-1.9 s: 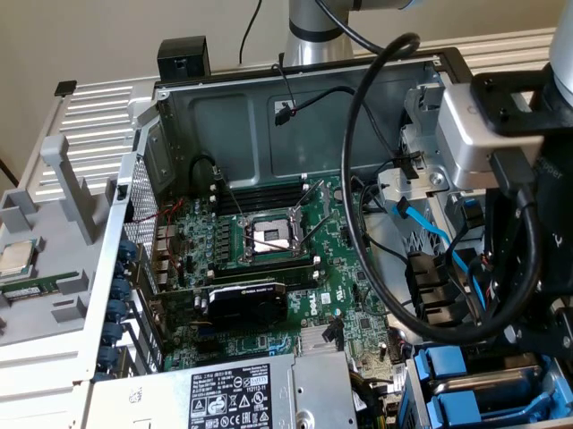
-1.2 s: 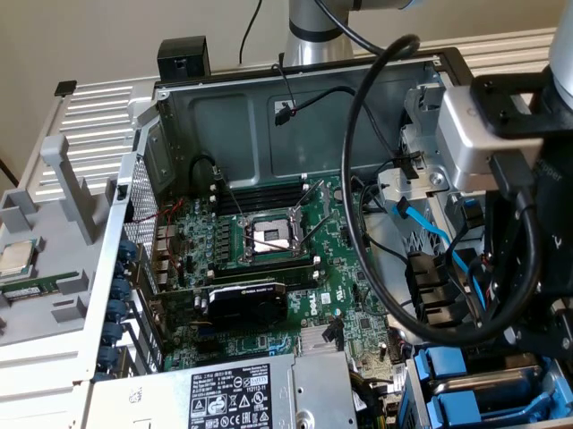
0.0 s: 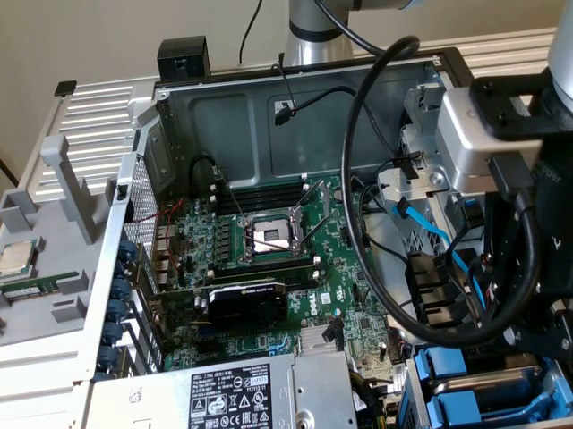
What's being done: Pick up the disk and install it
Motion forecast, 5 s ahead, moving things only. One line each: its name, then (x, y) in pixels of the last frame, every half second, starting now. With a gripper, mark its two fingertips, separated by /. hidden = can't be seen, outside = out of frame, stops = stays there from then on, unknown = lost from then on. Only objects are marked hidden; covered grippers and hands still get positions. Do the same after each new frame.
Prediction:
black two-finger gripper: (502, 351)/(496, 339) (502, 351)/(496, 339) (502, 351)/(496, 339) (502, 351)/(496, 339) (502, 351)/(496, 339) (502, 351)/(496, 339) (504, 354)/(494, 333) (508, 358)/(491, 324) (515, 345)/(496, 308) (522, 332)/(501, 292) (529, 314)/(506, 272)

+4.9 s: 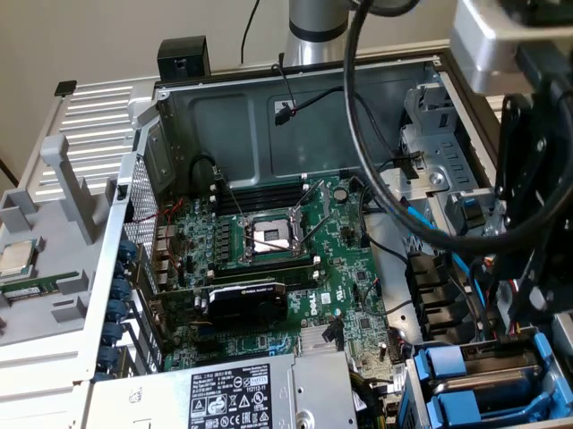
black two-finger gripper: (528, 321)/(505, 279) (533, 288)/(512, 247) (536, 249)/(515, 210) (535, 221)/(516, 182) (527, 202)/(508, 165) (525, 196)/(506, 162) (525, 193)/(505, 160) (525, 193)/(505, 160) (523, 190)/(504, 159) (521, 187)/(502, 157) (517, 182)/(499, 154)

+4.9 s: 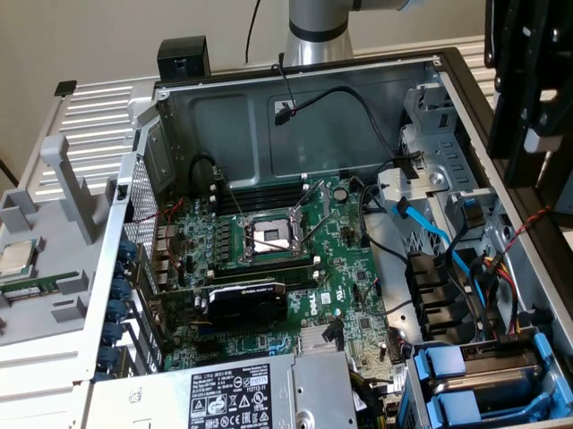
black two-finger gripper: (520, 185)/(501, 156) (504, 172)/(487, 146) (492, 165)/(476, 142) (485, 167)/(469, 145) (480, 161)/(464, 143) (476, 156)/(461, 141) (474, 156)/(460, 142) (471, 163)/(457, 150) (470, 170)/(457, 157) (472, 174)/(459, 161) (477, 174)/(464, 165)

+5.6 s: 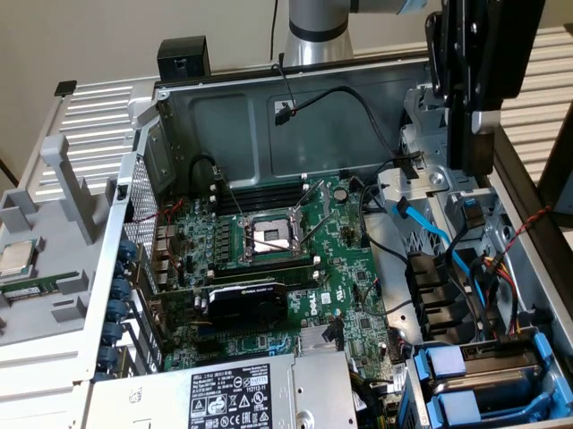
black two-finger gripper: (477, 174)/(463, 168) (475, 182)/(460, 176) (471, 190)/(455, 183) (466, 198)/(449, 190) (469, 200)/(452, 194) (471, 204)/(453, 199) (469, 211)/(450, 206) (467, 216)/(449, 211) stops

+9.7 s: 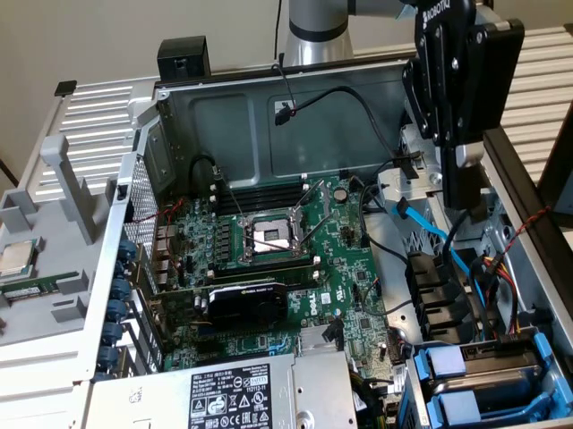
black SATA cable connector: (475, 207) (477, 210) (480, 213) (483, 216) (485, 219) (481, 222) (480, 224) (479, 228) (481, 234) (483, 238) (487, 242)
black two-finger gripper: (466, 208)/(457, 206) (469, 211)/(460, 208) (472, 214)/(463, 210) (475, 217)/(466, 213) (477, 220)/(468, 215) (474, 223)/(466, 218) (473, 225)/(465, 220) (473, 229)/(466, 224) (475, 237)/(468, 231) (479, 241)/(472, 235) (483, 244)/(476, 238)

